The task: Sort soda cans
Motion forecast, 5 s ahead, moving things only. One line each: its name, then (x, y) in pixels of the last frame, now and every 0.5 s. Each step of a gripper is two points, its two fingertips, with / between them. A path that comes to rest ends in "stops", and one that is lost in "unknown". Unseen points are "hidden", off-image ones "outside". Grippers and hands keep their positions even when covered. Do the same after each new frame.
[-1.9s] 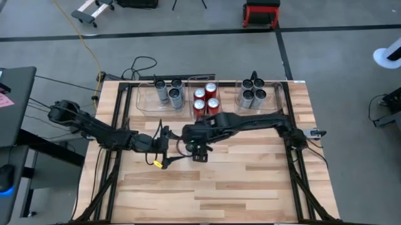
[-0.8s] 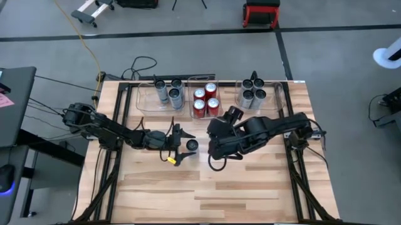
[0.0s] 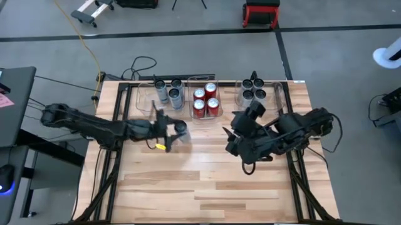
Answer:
pale blue can with black top: (183, 132) (164, 110) (160, 101) (160, 96) (164, 97) (164, 97) (164, 101) stops
robot's left gripper: (184, 122)/(187, 132) (161, 99)/(166, 109) (154, 85)/(161, 93) (156, 85)/(163, 92) (160, 86)/(167, 92) (161, 87)/(168, 93) (161, 89)/(168, 95) (154, 85)/(161, 93) (147, 97)/(152, 106) (155, 111)/(155, 115) (155, 114)/(155, 114)
robot's right gripper: (223, 127)/(233, 112) (239, 127)/(248, 116) (238, 138)/(245, 129) (237, 139)/(243, 130) (237, 140)/(244, 131) (239, 141)/(246, 132) (240, 142)/(247, 134) (238, 139)/(244, 130) (241, 130)/(249, 123) (247, 127)/(248, 126) (252, 128)/(252, 128)

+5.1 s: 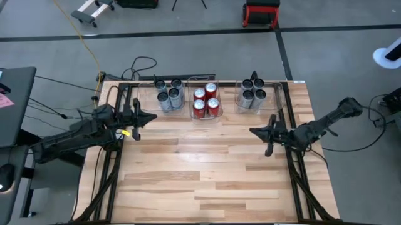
robot's left gripper: (157, 115)/(157, 115) (161, 122)/(161, 122) (153, 123)/(153, 123) (152, 123)/(152, 123) (156, 125)/(156, 125) (157, 132)/(157, 132) stops
robot's right gripper: (250, 129)/(250, 129) (244, 130)/(244, 130) (249, 127)/(249, 127) (252, 133)/(252, 133) (252, 133)/(252, 133) (252, 134)/(252, 134) (253, 137)/(253, 137) (254, 136)/(254, 136) (253, 139)/(252, 138) stops

